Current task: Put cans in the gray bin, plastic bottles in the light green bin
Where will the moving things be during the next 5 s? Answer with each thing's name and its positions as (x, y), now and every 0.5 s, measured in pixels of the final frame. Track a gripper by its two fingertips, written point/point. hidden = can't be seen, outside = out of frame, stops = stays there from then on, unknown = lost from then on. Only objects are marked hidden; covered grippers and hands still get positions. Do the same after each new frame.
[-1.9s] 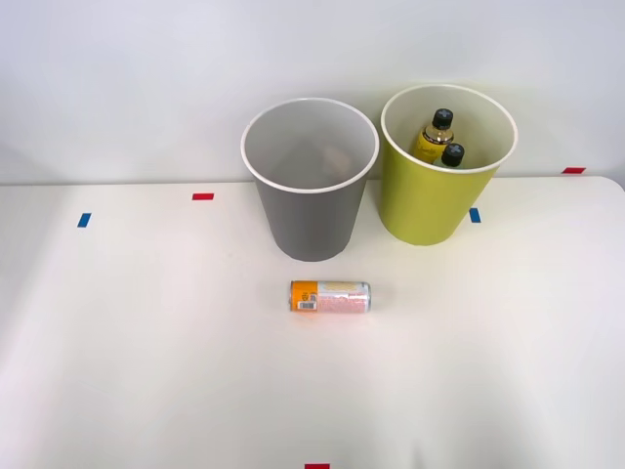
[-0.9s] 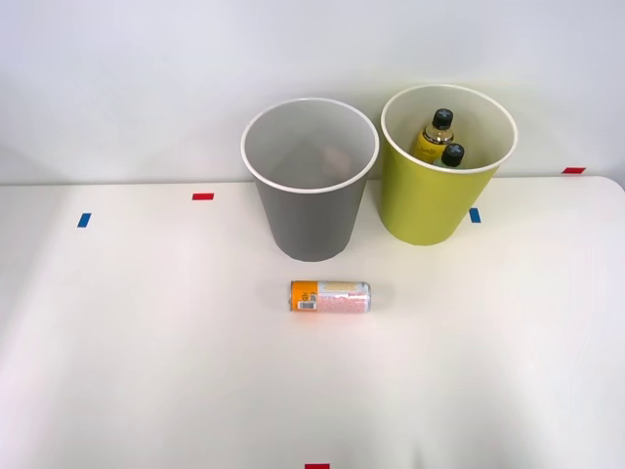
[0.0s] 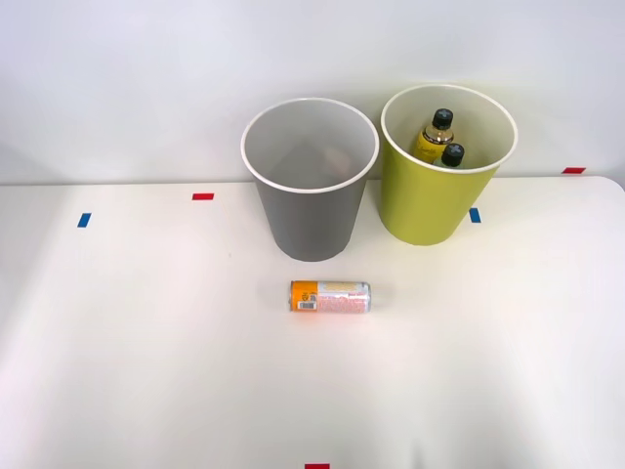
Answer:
robot's right gripper: outside outside outside/(515, 456) (407, 416)/(472, 374) (377, 376)/(435, 329) (361, 364)/(404, 302) (356, 366)/(382, 298) (350, 374)/(366, 300) (335, 353)/(339, 284) (336, 345)/(332, 278) (327, 343)/(326, 279)

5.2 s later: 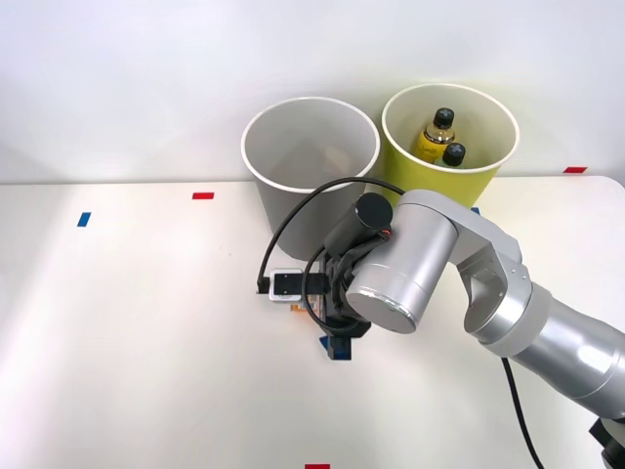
orange and white drink can: (330, 297) (330, 297) (330, 297) (330, 297) (330, 297) (328, 299) (317, 300) (294, 276) (292, 204) (289, 132) (317, 85)
robot's right gripper: (324, 337)/(324, 275) (323, 333)/(323, 272) (316, 335)/(318, 276) (318, 332)/(321, 273) (319, 328)/(322, 274) (316, 309)/(317, 292) (304, 305)/(306, 293) (276, 272)/(284, 264) (263, 211)/(274, 206) (274, 116)/(285, 114) (309, 64)/(320, 63)

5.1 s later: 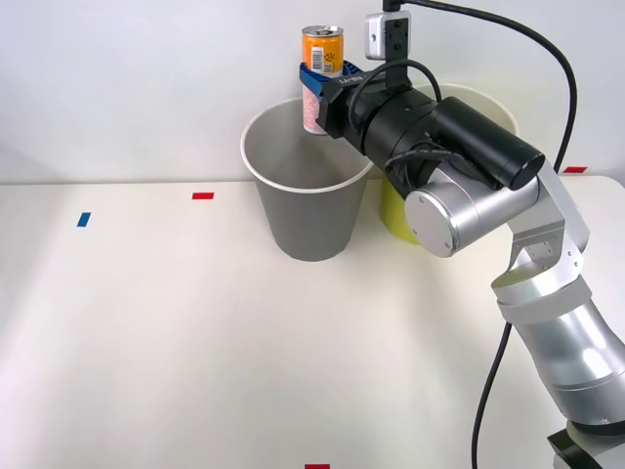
orange and white drink can: (321, 79) (312, 100) (301, 168) hidden hidden hidden hidden hidden hidden hidden hidden
robot's right gripper: (312, 66)/(323, 65) (303, 89)/(312, 87) (279, 92)/(329, 82) (293, 109)/(358, 87) (382, 182)/(450, 161) (468, 265)/(533, 261) (514, 311)/(583, 322) (510, 316)/(579, 330) (474, 339)/(549, 334) (477, 434)/(560, 423) outside/(534, 462)

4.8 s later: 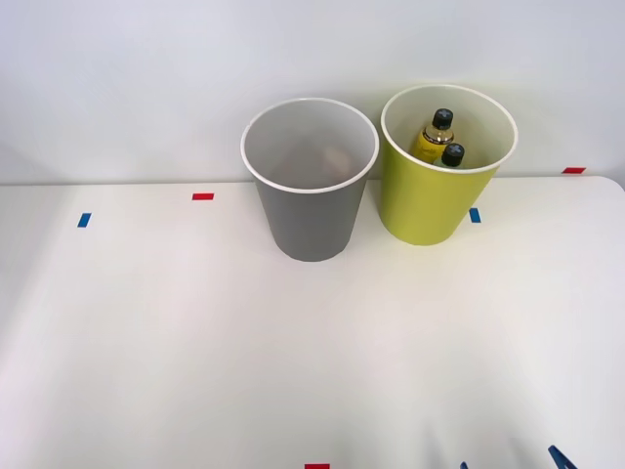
robot's right gripper: outside/(549, 454) outside/(520, 465) stops

